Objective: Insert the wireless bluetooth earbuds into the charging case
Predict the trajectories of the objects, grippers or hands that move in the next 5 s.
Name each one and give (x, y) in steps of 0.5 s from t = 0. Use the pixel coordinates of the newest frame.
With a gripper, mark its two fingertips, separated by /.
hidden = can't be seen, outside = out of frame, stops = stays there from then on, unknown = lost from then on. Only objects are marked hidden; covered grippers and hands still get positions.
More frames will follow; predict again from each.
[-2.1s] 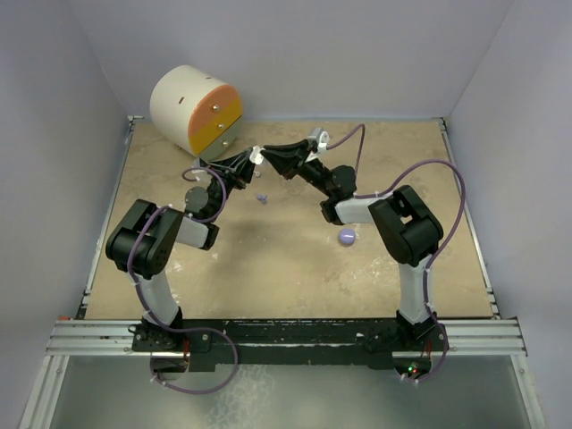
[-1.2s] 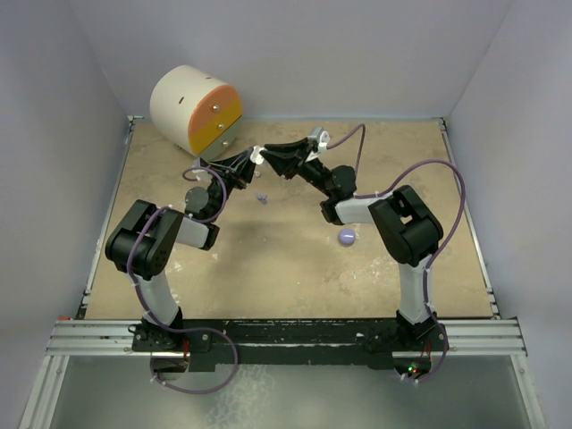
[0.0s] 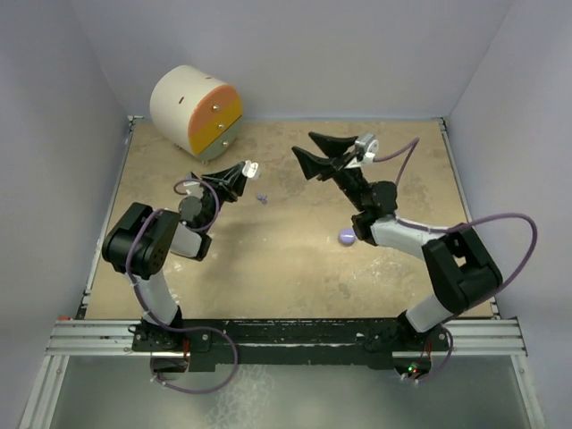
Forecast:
white charging case: (251, 169) (249, 169) (243, 177) (240, 183) (236, 185) (232, 184) stops
robot's left gripper: (248, 166)/(245, 163) (244, 165)/(243, 161) (235, 170)/(236, 167) (235, 177)/(236, 173) (232, 181)/(234, 177) (227, 178)/(229, 175) stops
robot's right gripper: (294, 146)/(309, 132) (297, 135)/(326, 127) (298, 152)/(321, 145) (294, 155)/(315, 147) (269, 179)/(286, 170) (257, 160)/(273, 153) (252, 165)/(266, 159) (251, 169)/(264, 163) (253, 173)/(265, 168) stops

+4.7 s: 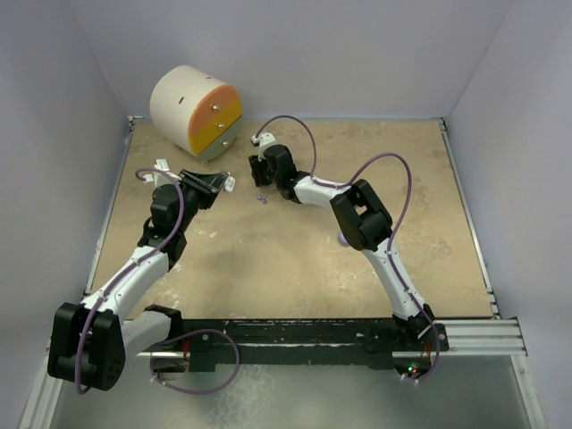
white charging case: (230, 183) (229, 183) (229, 184) (230, 185) (233, 187) (242, 185) (252, 182) (254, 180) (256, 179) stops
robot's left gripper: (224, 177)/(225, 174) (223, 178)/(225, 174) (223, 178)/(225, 175) (224, 178)/(225, 174) (227, 183)/(229, 179) (236, 182)/(238, 178) (249, 176)/(251, 172) (250, 178)/(252, 174) (252, 171)/(254, 167) (257, 171)/(259, 167) (257, 170)/(259, 166)
robot's right gripper: (253, 175)/(263, 170) (255, 173)/(262, 170) (257, 172)/(260, 171) (267, 176)/(270, 174) (284, 162)/(288, 160) (292, 163)/(296, 161) (288, 167)/(291, 164) (283, 169)/(286, 166) (276, 173)/(278, 169) (273, 172)/(276, 169) (271, 175)/(273, 171)

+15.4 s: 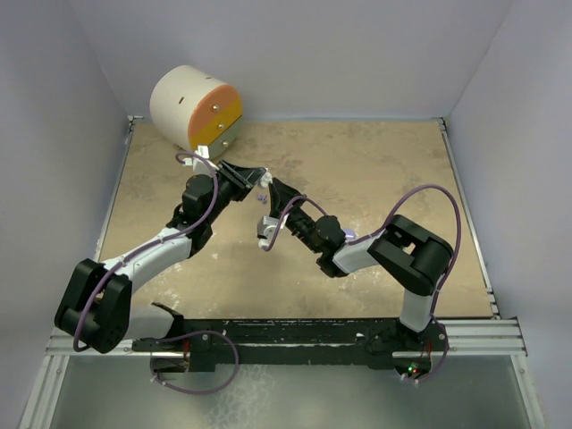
white earbud: (270, 180) (270, 179) (269, 178) (269, 177) (269, 176) (269, 176) (269, 176) (269, 176) (270, 176) (270, 175) (281, 205)

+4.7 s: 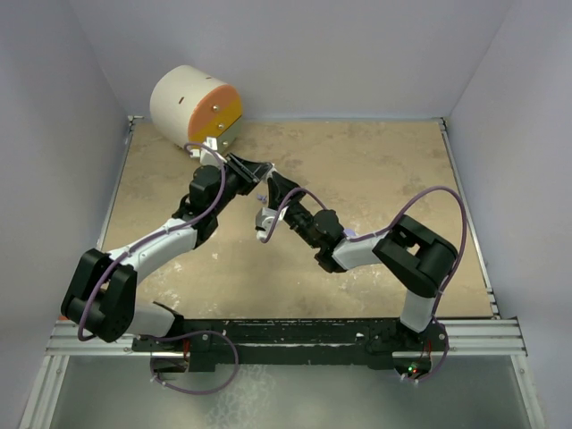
white charging case: (269, 172) (268, 170) (258, 170) (249, 175) (248, 184) (250, 191) stops
white earbud: (270, 175) (291, 231) (304, 270) hidden hidden hidden (304, 278) (309, 282) (309, 279) (299, 274) (296, 272)
robot's left gripper: (268, 167)/(271, 165) (269, 167)/(271, 164) (247, 162)/(248, 158) (243, 170)/(244, 166) (241, 178)/(242, 175) (246, 185)/(248, 182) (247, 188)/(249, 184) (251, 186)/(253, 183) stops
robot's right gripper: (267, 178)/(270, 173) (268, 177)/(271, 172) (281, 167)/(288, 161) (277, 181)/(286, 178) (264, 265)/(274, 263) (287, 295)/(302, 296) (290, 294)/(310, 300) (291, 279)/(311, 289) (293, 274)/(313, 283) (284, 263)/(304, 272) (277, 245)/(298, 251)

